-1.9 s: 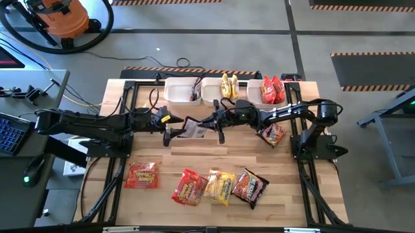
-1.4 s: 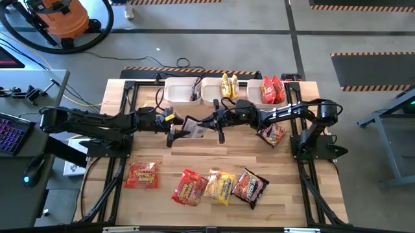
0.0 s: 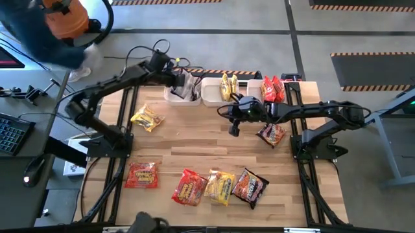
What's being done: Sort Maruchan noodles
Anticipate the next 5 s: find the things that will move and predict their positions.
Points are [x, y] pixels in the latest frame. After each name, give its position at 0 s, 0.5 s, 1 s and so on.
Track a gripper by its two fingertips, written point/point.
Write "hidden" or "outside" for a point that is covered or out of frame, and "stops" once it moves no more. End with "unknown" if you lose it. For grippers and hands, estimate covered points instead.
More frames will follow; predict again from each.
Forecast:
dark brown noodle packet: [184, 87] [186, 89] [189, 90] [191, 90] [191, 91] [192, 92] [193, 92] [195, 92] stops
dark brown noodle packet: [196, 89] [197, 89] [198, 89] [198, 89] [199, 89] [200, 89] [202, 89] [203, 89] stops
white plastic bin: [183, 91] [183, 91] [184, 91] [185, 91] [185, 91] [187, 91] [189, 91] [190, 91] stops
white plastic bin: [220, 91] [221, 91] [222, 91] [222, 91] [223, 91] [224, 91] [226, 91] [227, 91] stops
yellow noodle packet: [225, 87] [226, 87] [227, 87] [228, 87] [228, 87] [230, 87] [231, 87] [232, 87] stops
yellow noodle packet: [234, 87] [235, 87] [236, 87] [237, 87] [237, 87] [239, 87] [240, 87] [242, 87] stops
robot's left gripper: [181, 83]/[181, 83] [183, 85]/[183, 85] [191, 87]/[193, 87] [191, 83]/[192, 83] [195, 86]/[196, 86] [195, 83]/[197, 83] [179, 92]/[179, 92] [187, 97]/[187, 97] [193, 93]/[193, 93] [195, 87]/[195, 88] [194, 111]/[194, 111]

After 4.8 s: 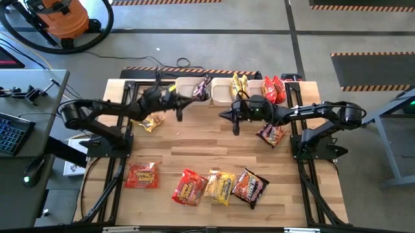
dark brown noodle packet: [250, 188] [250, 188] [250, 188] [247, 183] [236, 163] [229, 152] [222, 149] [221, 148] [221, 148] [220, 149] [216, 150]
robot's left gripper: [195, 99]/[195, 99] [194, 122]/[194, 123] [193, 144]/[193, 146] [198, 147]/[198, 148] [200, 146]/[200, 146] [200, 141]/[200, 141] [202, 136]/[202, 138] [203, 137]/[203, 141] [205, 147]/[205, 150] [210, 147]/[210, 147] [208, 129]/[208, 129]
robot's right gripper: [219, 115]/[219, 115] [216, 130]/[217, 127] [220, 147]/[220, 143] [258, 184]/[258, 184] [236, 149]/[236, 149] [242, 151]/[242, 151] [230, 145]/[231, 143] [235, 147]/[239, 141] [229, 142]/[231, 138] [225, 149]/[226, 146] [225, 151]/[225, 145]

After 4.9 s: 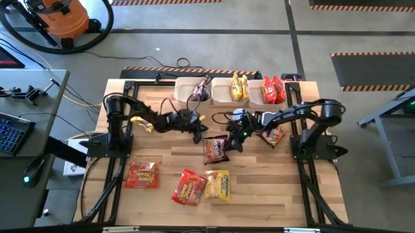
dark brown noodle packet: [216, 150] [216, 150] [214, 148] [207, 143] [205, 142] [204, 142] [202, 143] [199, 145] [196, 146] [195, 144] [194, 141]
robot's left gripper: [208, 129]/[208, 129] [210, 127]/[210, 127] [211, 139]/[211, 141] [205, 144]/[204, 149] [206, 141]/[206, 148] [207, 143]/[208, 149] [207, 142]/[207, 142] [201, 146]/[201, 146] [193, 148]/[193, 148] [190, 143]/[190, 143] [194, 136]/[194, 136]
robot's right gripper: [224, 151]/[224, 147] [227, 159]/[227, 150] [223, 160]/[224, 154] [215, 147]/[215, 147] [208, 146]/[208, 146] [207, 146]/[207, 146] [209, 146]/[210, 142] [218, 143]/[218, 137] [213, 139]/[210, 132] [205, 145]/[197, 137] [201, 140]/[199, 138]

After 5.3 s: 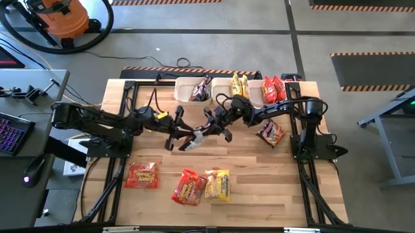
dark brown noodle packet: [195, 138] [199, 132] [206, 132] [207, 131] [206, 130] [204, 124] [192, 96] [192, 82] [193, 83] [192, 85] [191, 87]
robot's left gripper: [196, 131]/[195, 133] [188, 124]/[188, 128] [186, 120]/[186, 123] [198, 122]/[198, 130] [205, 125]/[205, 133] [203, 127]/[203, 128] [192, 95]/[192, 96] [188, 79]/[188, 79] [189, 79]/[190, 80] [188, 82]/[189, 82] [187, 84]/[187, 84]
robot's right gripper: [201, 135]/[201, 134] [204, 130]/[204, 129] [211, 129]/[211, 128] [210, 130]/[210, 129] [208, 130]/[208, 129] [208, 129]/[208, 127] [223, 118]/[224, 114] [222, 118]/[222, 118] stops

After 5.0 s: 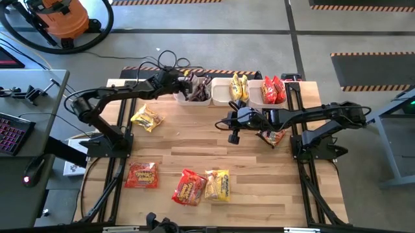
robot's left gripper: [187, 84]/[187, 84] [188, 85]/[189, 86] [189, 86]/[191, 87] [192, 90]/[192, 90] [192, 89]/[194, 90] [198, 85]/[199, 87] [199, 82]/[199, 82] [194, 77]/[195, 78] [187, 86]/[192, 90] stops

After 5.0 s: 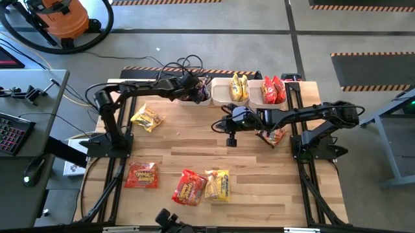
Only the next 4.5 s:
robot's left gripper: [189, 86]/[194, 90] [189, 88]/[189, 89] [192, 89]/[192, 89] [192, 86]/[192, 86] [196, 84]/[196, 84] [196, 85]/[197, 86] [179, 80]/[181, 82] [181, 91]/[181, 91] [188, 94]/[188, 94] [190, 88]/[190, 88]

